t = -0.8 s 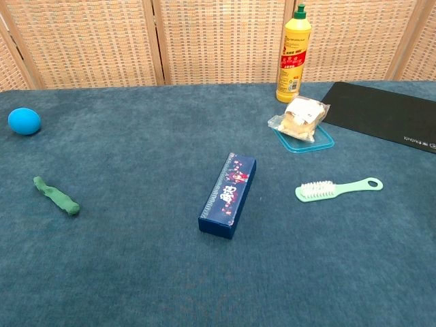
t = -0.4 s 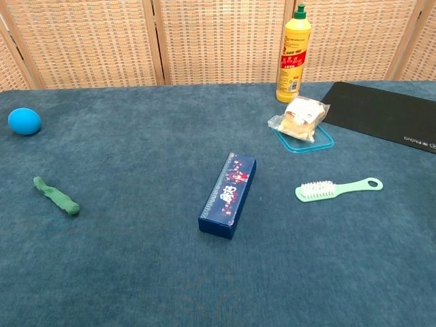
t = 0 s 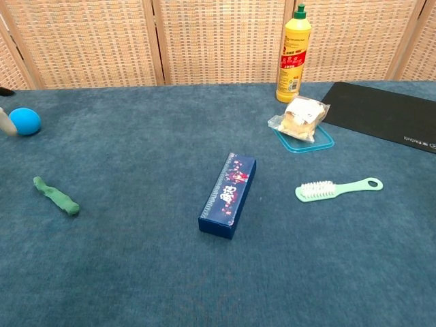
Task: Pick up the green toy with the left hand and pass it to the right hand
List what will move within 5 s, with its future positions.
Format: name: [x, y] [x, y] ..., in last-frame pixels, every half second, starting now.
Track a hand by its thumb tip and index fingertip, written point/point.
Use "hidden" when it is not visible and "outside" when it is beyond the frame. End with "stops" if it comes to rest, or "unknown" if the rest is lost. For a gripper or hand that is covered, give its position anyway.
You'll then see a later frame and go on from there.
green clay stick toy: [57, 196] [57, 196] [57, 196] [57, 196] [58, 196] [59, 194] [63, 190] [90, 161] [163, 111] [258, 93] [290, 88]
left robot hand: [0, 158]/[14, 133] [27, 187]/[42, 171] [35, 190]/[47, 177] [42, 192]/[51, 181] [45, 192]/[52, 183] [46, 189]/[51, 180] [48, 182]/[52, 175] [72, 160]/[76, 152] [144, 123]/[144, 113] [229, 110]/[228, 101] [260, 109]/[257, 101]
right robot hand: outside outside outside outside outside outside outside outside [435, 102]/[432, 35] [433, 101]/[383, 32] [394, 109]/[356, 60]

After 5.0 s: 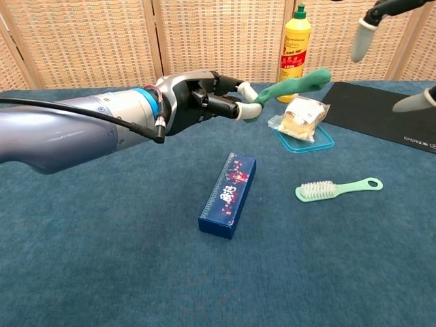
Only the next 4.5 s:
green clay stick toy: [290, 88] [301, 92] [300, 90] [300, 88] [300, 88] [302, 89] [304, 82] [306, 81] [308, 80] [302, 69]
left robot hand: [260, 109]/[257, 101] [270, 110]/[266, 103] [277, 114]/[272, 106] [281, 117]/[277, 108] [282, 119]/[277, 110] [289, 121]/[284, 112] [293, 113]/[287, 104] [297, 112]/[291, 104] [296, 113]/[290, 104] [266, 108]/[262, 101]
right robot hand: [394, 109]/[356, 60] [349, 108]/[314, 64] [332, 94]/[309, 64] [318, 83]/[306, 64] [318, 81]/[309, 66] [319, 79]/[309, 65] [318, 73]/[298, 61] [319, 72]/[304, 65] [323, 66]/[312, 62] [335, 50]/[324, 44]

